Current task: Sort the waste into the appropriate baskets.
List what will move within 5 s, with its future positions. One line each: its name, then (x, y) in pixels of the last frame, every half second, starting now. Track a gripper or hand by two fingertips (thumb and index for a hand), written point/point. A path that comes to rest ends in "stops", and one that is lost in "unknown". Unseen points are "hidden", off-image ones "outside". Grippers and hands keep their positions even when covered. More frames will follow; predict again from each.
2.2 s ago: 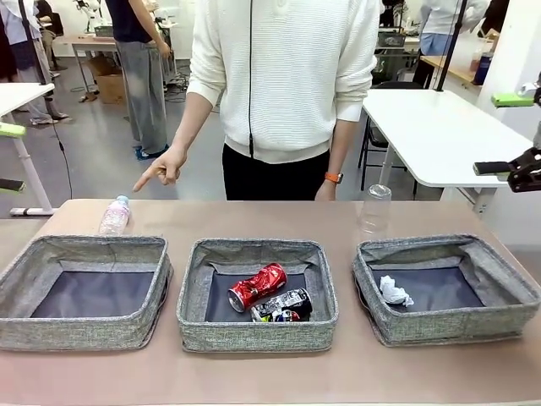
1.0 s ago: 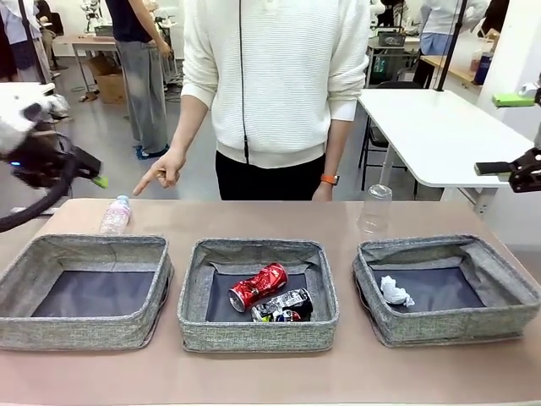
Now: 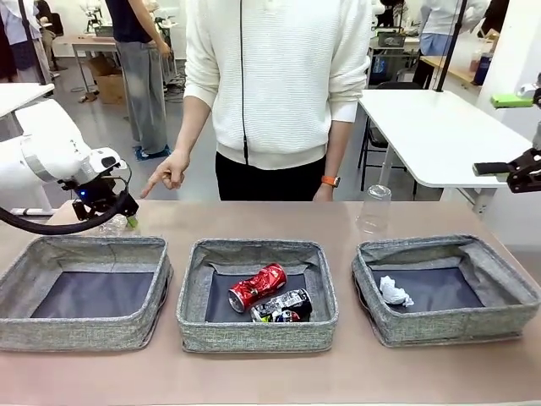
clear plastic bottle with blue cap: (115, 217) (111, 217) (108, 217) (102, 209) (96, 198) (65, 199) (66, 197) (99, 165) (191, 100) (236, 69) (250, 62)
hand on the left: (168, 187)/(141, 197) (168, 187)/(141, 197) (168, 187)/(141, 197) (174, 185)/(156, 194) (181, 183)/(175, 189) (206, 202)/(201, 211) (195, 207)/(190, 217) (205, 207)/(199, 217) (213, 208)/(207, 217) (219, 208)/(213, 217) (224, 207)/(218, 217)
hand on the right: (313, 206)/(318, 216) (313, 206)/(318, 216) (313, 206)/(318, 216) (310, 205)/(315, 215) (306, 204)/(312, 214) (298, 203)/(303, 213) (294, 202)/(300, 212) (297, 203)/(303, 213) (305, 204)/(310, 214) (311, 204)/(316, 215) (316, 205)/(321, 215)
robot's left gripper: (134, 226)/(106, 229) (131, 225)/(101, 228) (117, 227)/(111, 227) (119, 231)/(111, 232) (113, 224)/(113, 224) (72, 212)/(72, 212) (81, 211)/(81, 211) (104, 181)/(104, 181) (191, 99)/(191, 99) (255, 90)/(255, 90) (260, 88)/(260, 88)

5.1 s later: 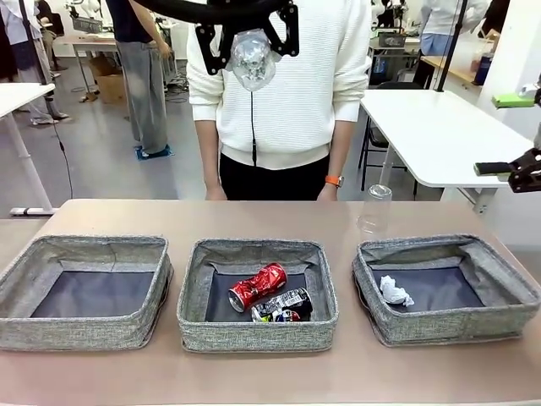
clear plastic bottle with blue cap: (253, 60) (253, 60) (253, 60) (253, 60) (253, 60) (230, 77) (120, 169) (49, 256) (59, 243) (103, 280) (119, 293)
hand on the left: (225, 207)/(219, 217) (225, 207)/(220, 217) (230, 197)/(229, 206) (188, 193)/(175, 207) (134, 209)/(104, 229) (130, 214)/(99, 235) (133, 216)/(102, 236) (134, 216)/(103, 235) (135, 216)/(104, 234) (135, 216)/(105, 234) (160, 198)/(141, 211)
robot's left gripper: (260, 87)/(260, 87) (260, 88)/(260, 88) (260, 88)/(260, 88) (260, 88)/(260, 88) (260, 88)/(260, 88) (260, 88)/(260, 88) (138, 182)/(138, 182) (73, 264)/(73, 264) (87, 245)/(75, 252) (95, 238)/(64, 253) (104, 234)/(54, 258)

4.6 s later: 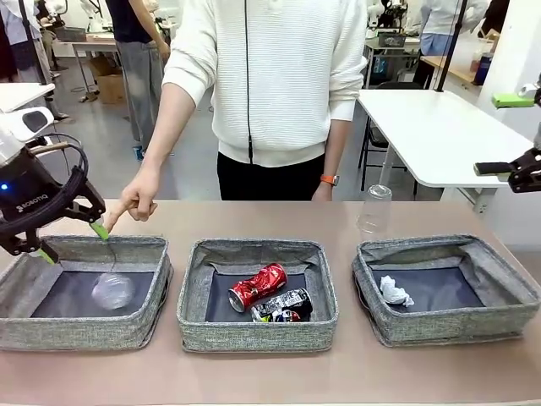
hand on the left: (135, 216)/(105, 234) (166, 194)/(150, 205) (181, 192)/(172, 201) (187, 203)/(180, 213) (196, 205)/(190, 215) (198, 206)/(193, 216) (209, 207)/(203, 217) (212, 205)/(206, 215) stops
hand on the right: (312, 204)/(318, 214) (305, 203)/(311, 213) (299, 204)/(305, 214) (293, 205)/(298, 215) (292, 204)/(298, 215) (298, 203)/(303, 212) (312, 187)/(321, 198) (325, 166)/(346, 180) (328, 165)/(358, 176) stops
robot's left gripper: (104, 238)/(60, 259) (106, 233)/(54, 257) (78, 139)/(61, 188) outside outside/(13, 129) outside/(10, 128) stops
robot's right gripper: (475, 168)/(491, 103) (475, 168)/(491, 103) (475, 168)/(491, 103) (475, 168)/(491, 104) (475, 168)/(491, 103) (475, 168)/(491, 103) (475, 168)/(491, 103) (475, 168)/(491, 103) (475, 168)/(491, 104) (447, 140)/(446, 118) (439, 135)/(430, 125)

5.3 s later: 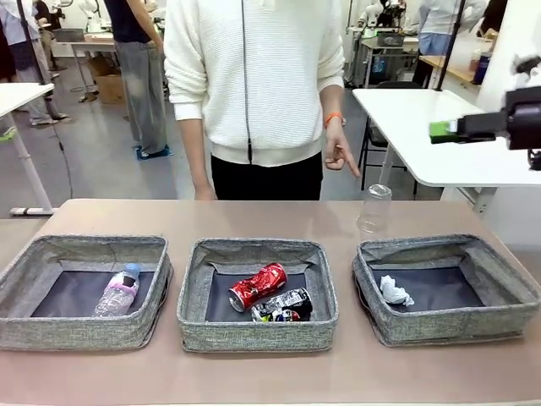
clear plastic cup: (374, 209) (374, 209) (374, 209) (374, 209) (374, 209) (370, 208) (371, 208) (373, 208) (401, 187) (437, 161) (453, 181)
hand on the left: (216, 203)/(209, 214) (216, 202)/(209, 213) (217, 202)/(210, 213) (218, 202)/(211, 213) (219, 202)/(211, 213) (219, 202)/(211, 213) (218, 202)/(211, 213) (218, 202)/(211, 213) (212, 203)/(204, 214) (204, 205)/(197, 215) (199, 205)/(193, 215)
hand on the right: (327, 165)/(358, 176) (328, 164)/(359, 176) (328, 164)/(359, 176) (328, 164)/(358, 177) (328, 165)/(358, 179) (327, 166)/(357, 179) (327, 166)/(357, 179) (326, 166)/(356, 179) (319, 182)/(338, 193) (310, 201)/(315, 210) (308, 202)/(314, 211)
robot's right gripper: (431, 139)/(428, 129) (424, 169)/(425, 166) (414, 188)/(417, 192) (397, 201)/(402, 214) (380, 197)/(381, 212) (363, 200)/(363, 213) (361, 205)/(361, 214) (365, 207)/(365, 211) (379, 198)/(379, 198) (423, 164)/(423, 164) (442, 190)/(441, 190)

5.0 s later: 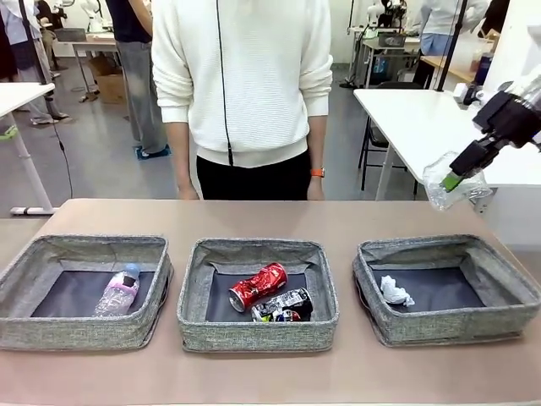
clear plastic cup: (453, 181) (457, 179) (388, 132) (309, 106) (285, 69) (288, 60) (287, 63) (287, 63) (287, 63) (287, 63) (264, 79)
hand on the left: (199, 205)/(193, 215) (199, 205)/(193, 215) (211, 206)/(205, 217) (220, 207)/(214, 217) (225, 207)/(219, 217) (227, 207)/(221, 217) (227, 207)/(221, 217) (228, 204)/(223, 215) (211, 195)/(200, 206) (157, 200)/(135, 218) (136, 210)/(108, 230)
hand on the right: (308, 202)/(314, 211) (308, 203)/(314, 212) (317, 206)/(322, 216) (322, 207)/(327, 217) (324, 207)/(328, 217) (323, 207)/(327, 217) (322, 206)/(326, 217) (321, 206)/(326, 217) stops
robot's right gripper: (442, 190)/(441, 190) (447, 188)/(446, 187) (385, 138)/(383, 138) (276, 110)/(274, 110) (277, 77)/(274, 77) stops

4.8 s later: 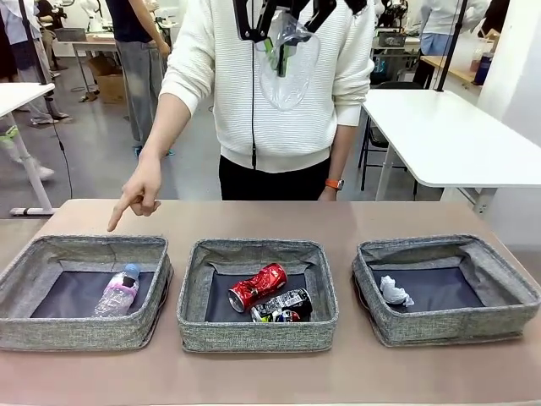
clear plastic bottle with blue cap: (118, 293) (118, 293) (118, 293) (118, 293) (110, 295) (102, 297) (86, 288) (70, 278) (71, 284) (72, 285) (70, 289)
clear plastic cup: (287, 63) (228, 103) (169, 143) (110, 184) (113, 222) (116, 260) (112, 289) (104, 299) stops
hand on the left: (137, 211)/(109, 230) (135, 210)/(107, 229) (134, 209)/(104, 228) (132, 209)/(101, 228) (131, 208)/(100, 226) (130, 207)/(99, 224) (130, 206)/(99, 222) (157, 193)/(137, 205) (198, 184)/(192, 191) (202, 205)/(196, 215) (200, 206)/(194, 216)
hand on the right: (318, 206)/(323, 216) (317, 206)/(322, 216) (316, 206)/(322, 216) (315, 206)/(321, 217) (315, 206)/(321, 216) (315, 206)/(321, 216) (315, 206)/(320, 216) (310, 205)/(316, 215) (302, 204)/(308, 214) (295, 203)/(301, 213) (293, 204)/(299, 214)
robot's left gripper: outside/(11, 126) outside/(13, 147) outside outside outside outside outside outside outside outside outside
robot's right gripper: (278, 76)/(275, 75) (272, 82)/(269, 81) (111, 211)/(108, 211) (95, 190)/(92, 191) (65, 197)/(63, 197) (94, 207)/(67, 211) (101, 202)/(60, 206) (107, 203)/(61, 206) (187, 158)/(155, 130) (228, 154)/(203, 116) (284, 115)/(277, 61)

